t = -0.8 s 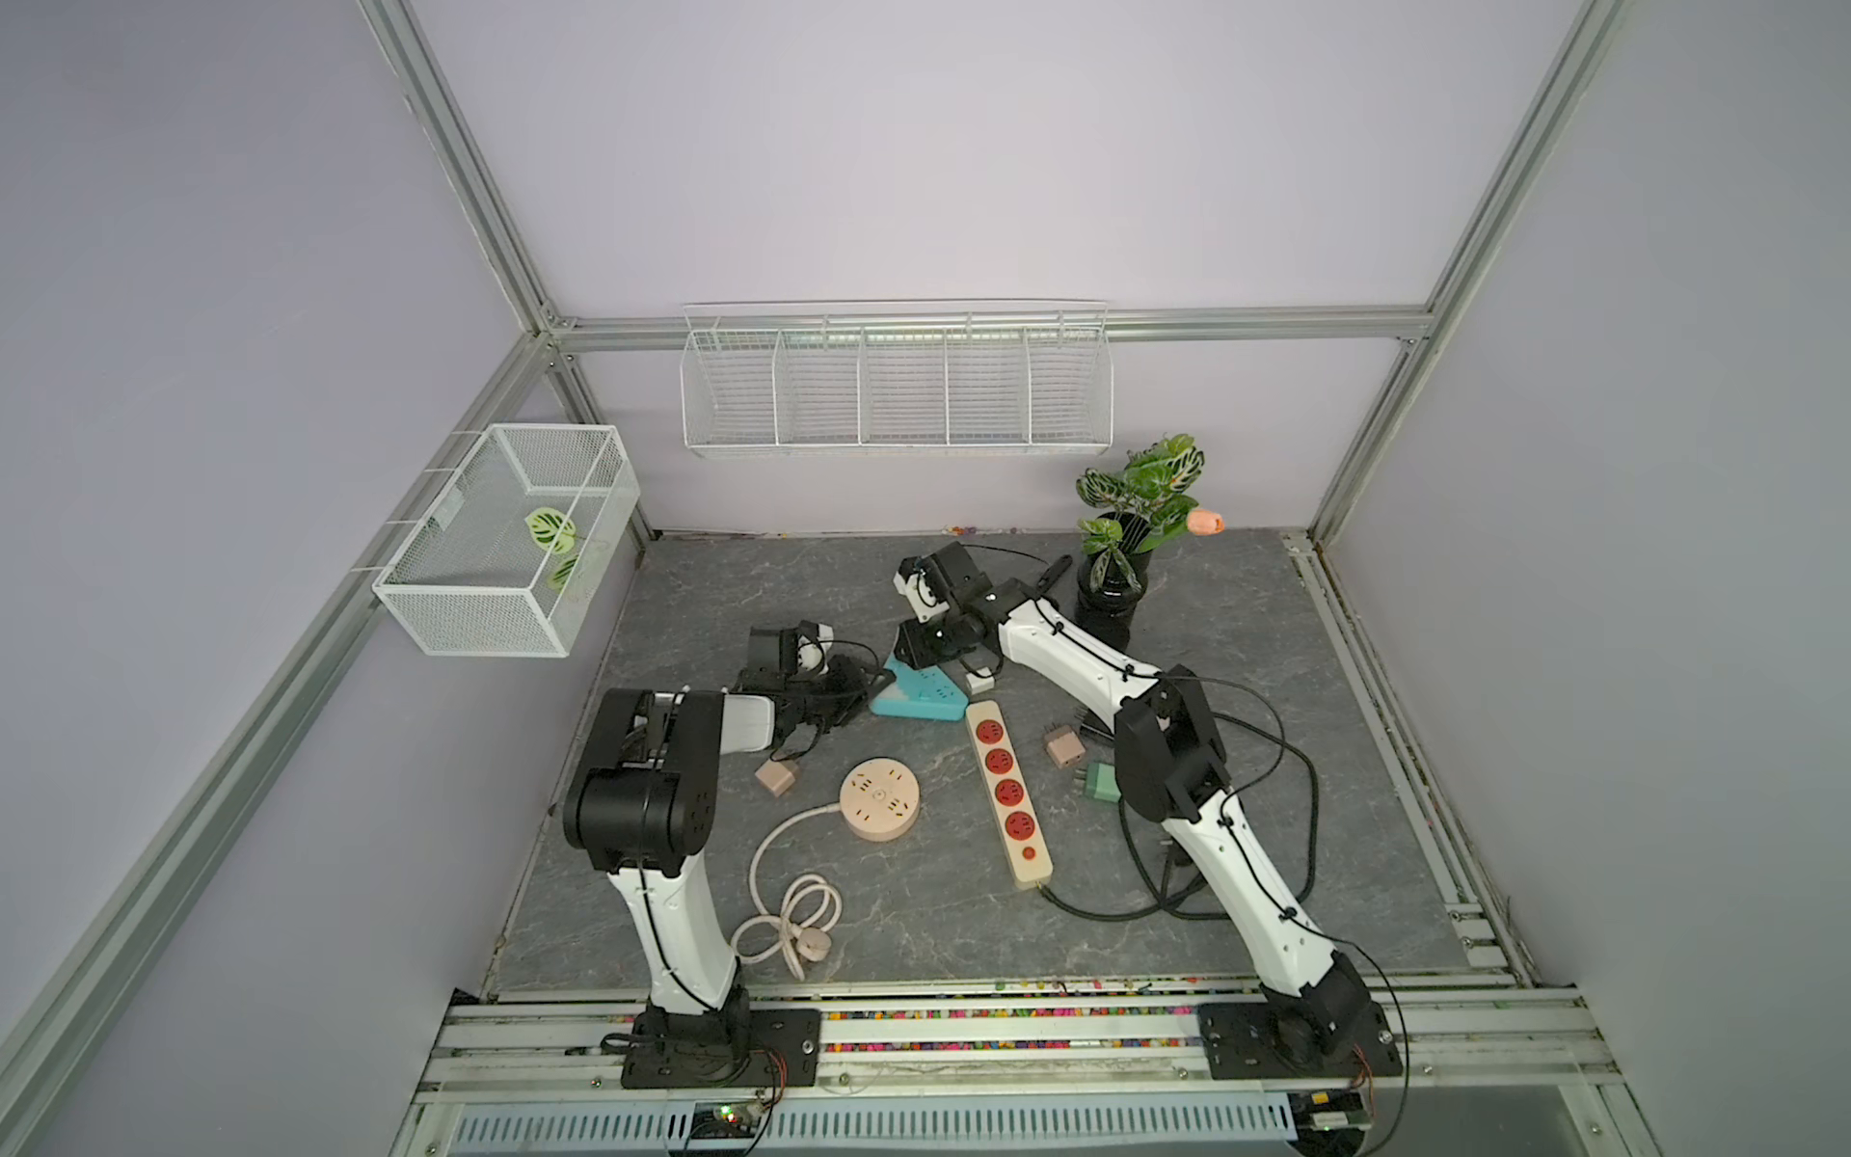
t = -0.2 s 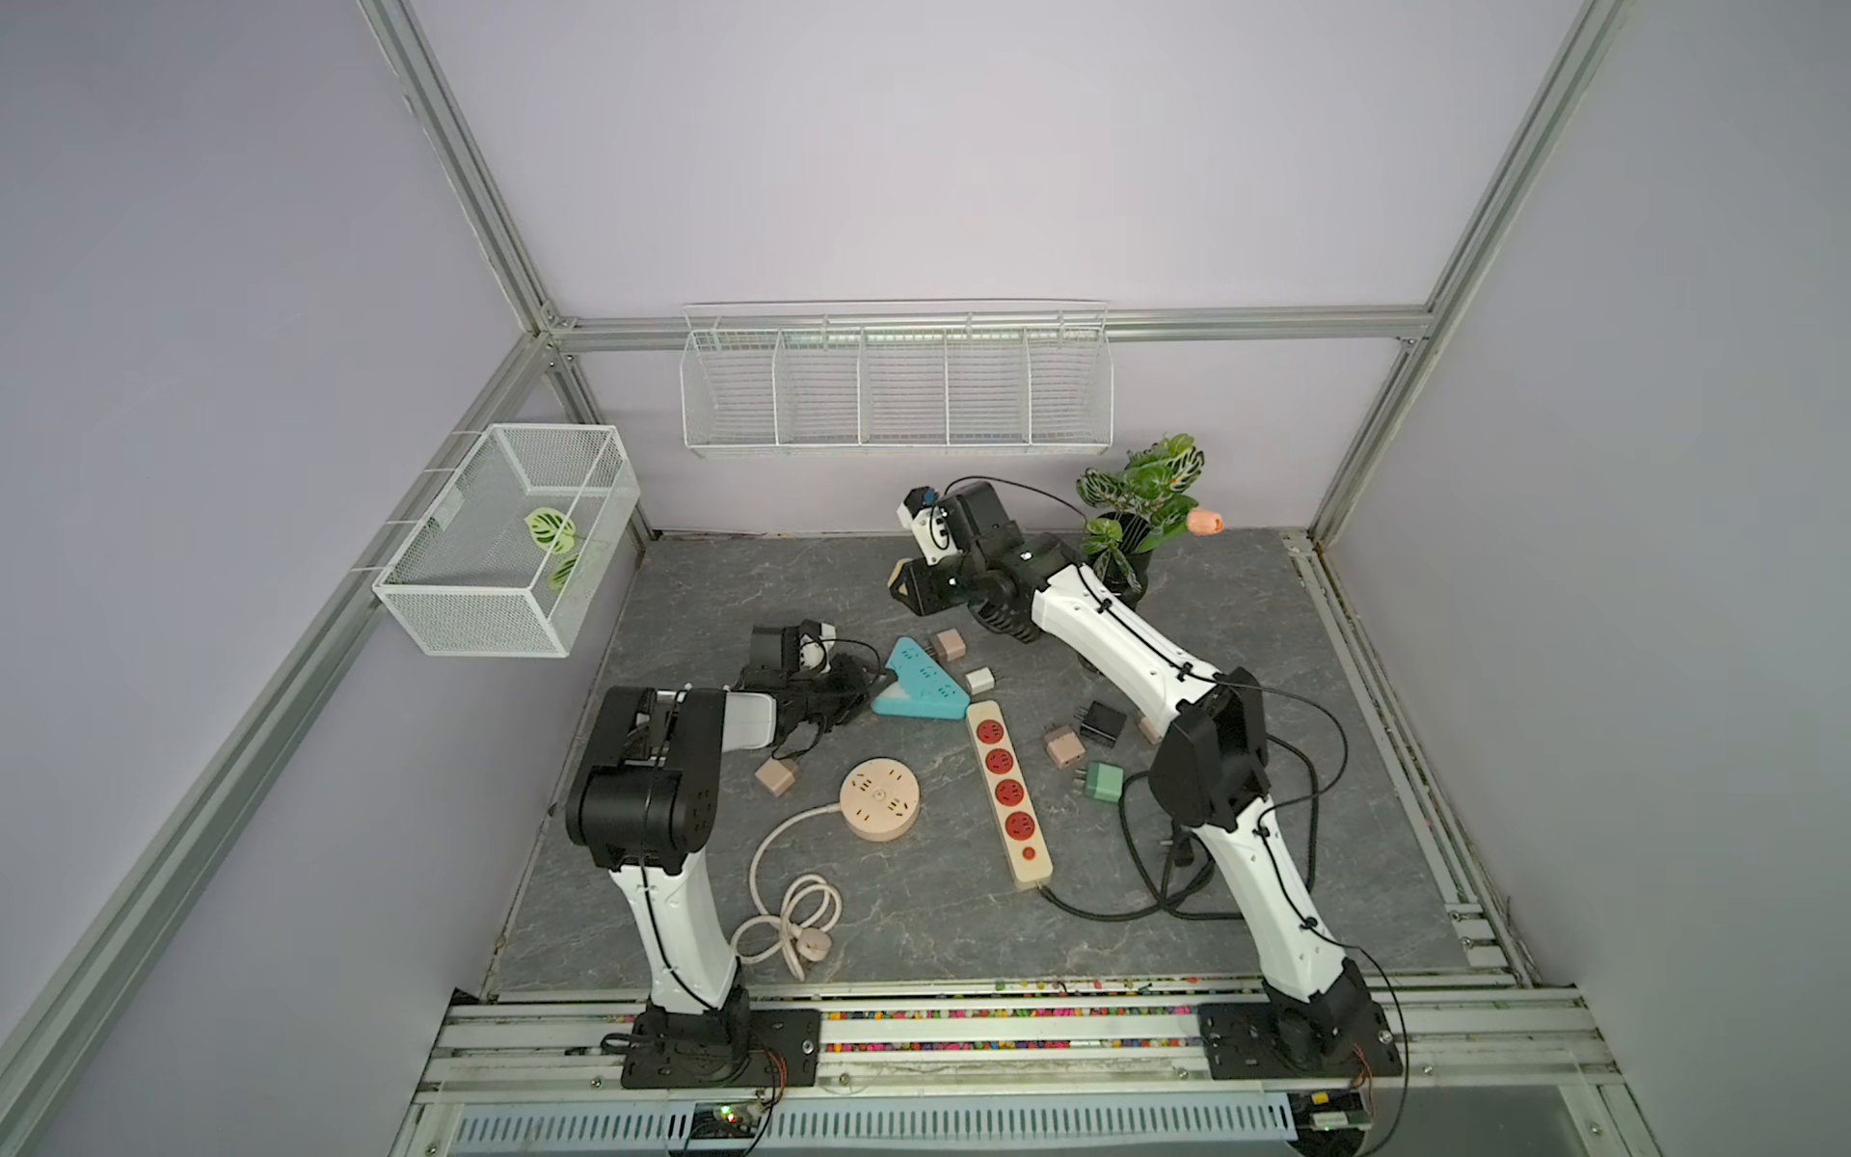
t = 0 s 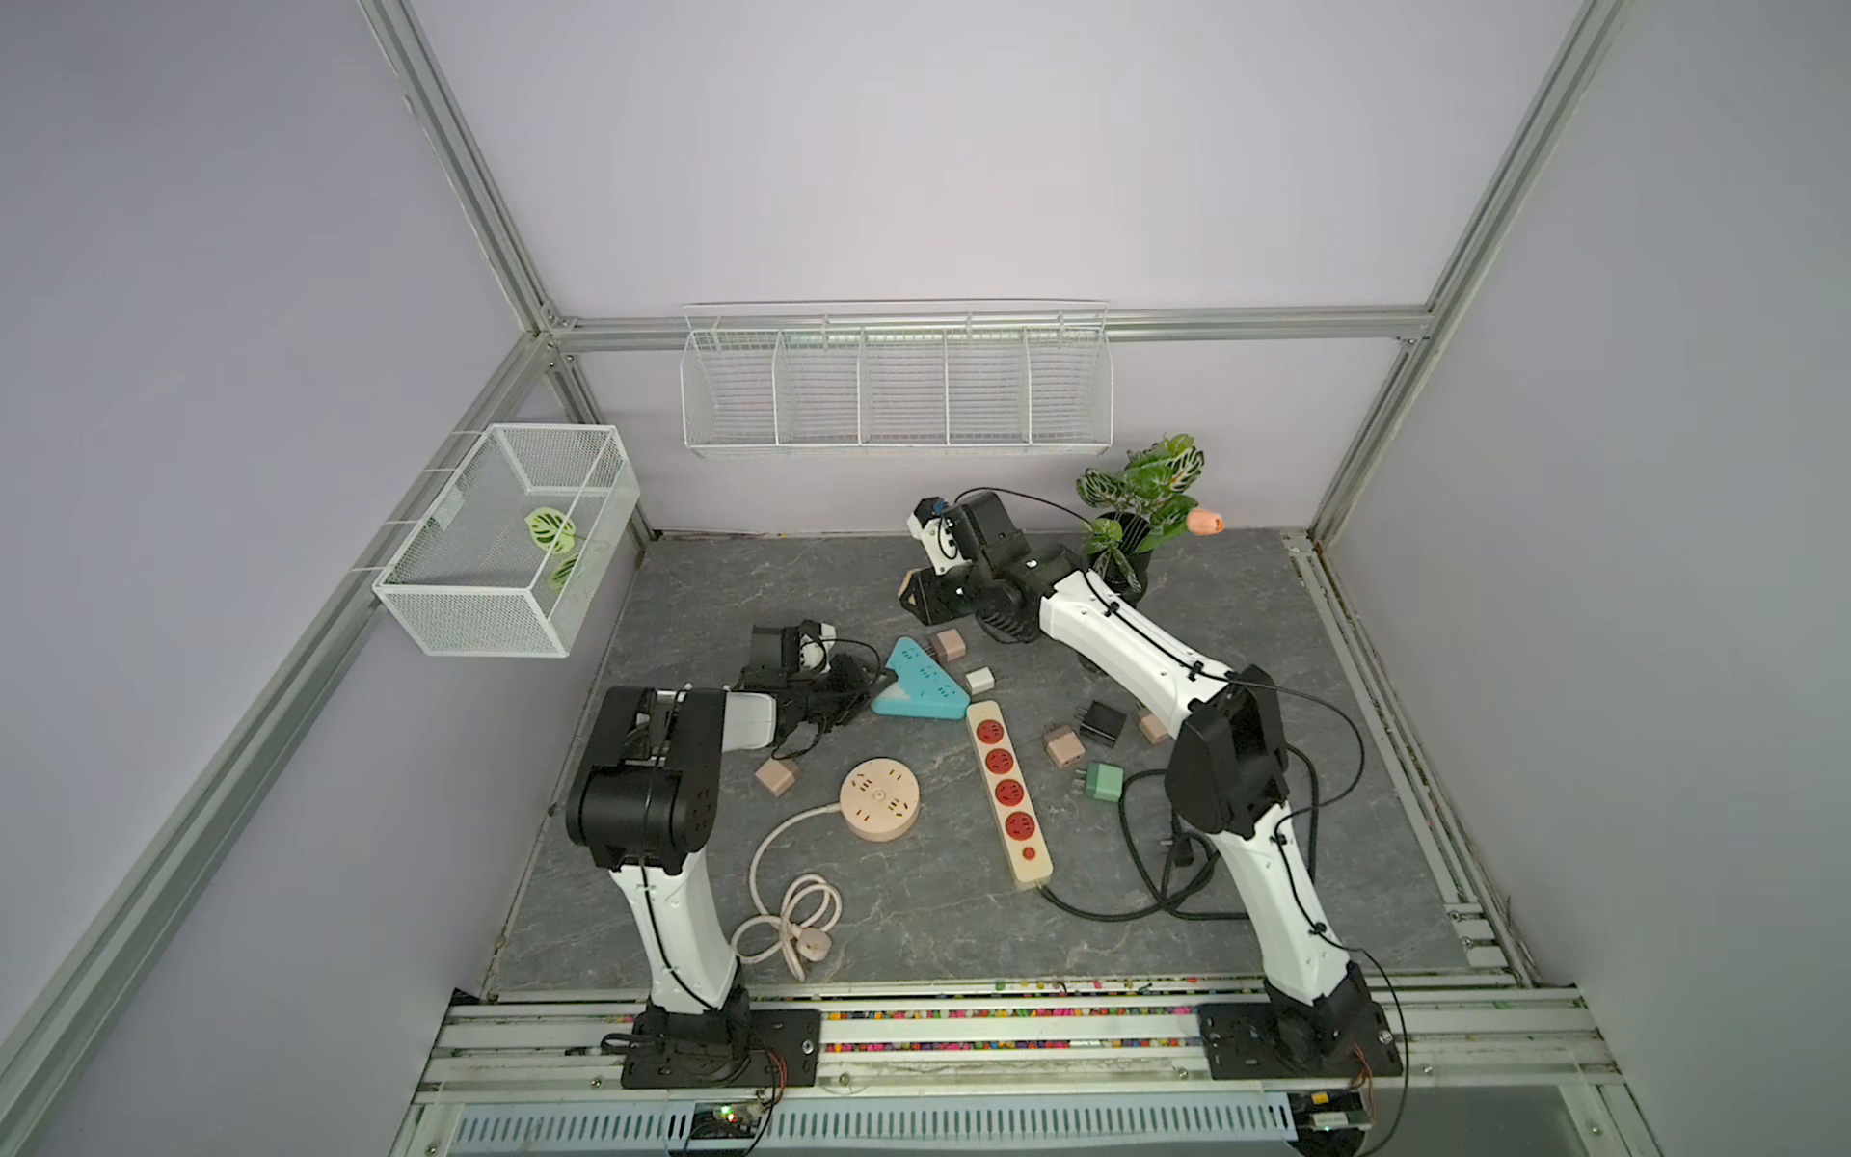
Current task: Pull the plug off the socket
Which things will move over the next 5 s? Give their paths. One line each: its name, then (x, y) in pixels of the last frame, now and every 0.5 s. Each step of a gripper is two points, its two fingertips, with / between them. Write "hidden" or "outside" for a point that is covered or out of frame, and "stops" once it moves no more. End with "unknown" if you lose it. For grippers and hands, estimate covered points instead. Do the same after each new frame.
yellow plug: (911, 587) hidden hidden hidden hidden hidden (1041, 686) stops
robot's left gripper: (882, 695)/(892, 683) (882, 692)/(893, 679) (878, 687)/(889, 673) (866, 700)/(883, 680) (854, 701)/(878, 675) (827, 682)/(855, 656) (806, 663)/(855, 625) (782, 658)/(850, 654) (694, 675)/(764, 662) stops
robot's right gripper: (904, 600)/(922, 595) (931, 621)/(949, 616) (985, 648)/(1005, 644) (1018, 679)/(1038, 677) (1021, 671)/(1040, 673) (1018, 678)/(1051, 682) (1061, 669)/(1117, 670) (1198, 701)/(1280, 708) (1203, 691)/(1278, 695) stops

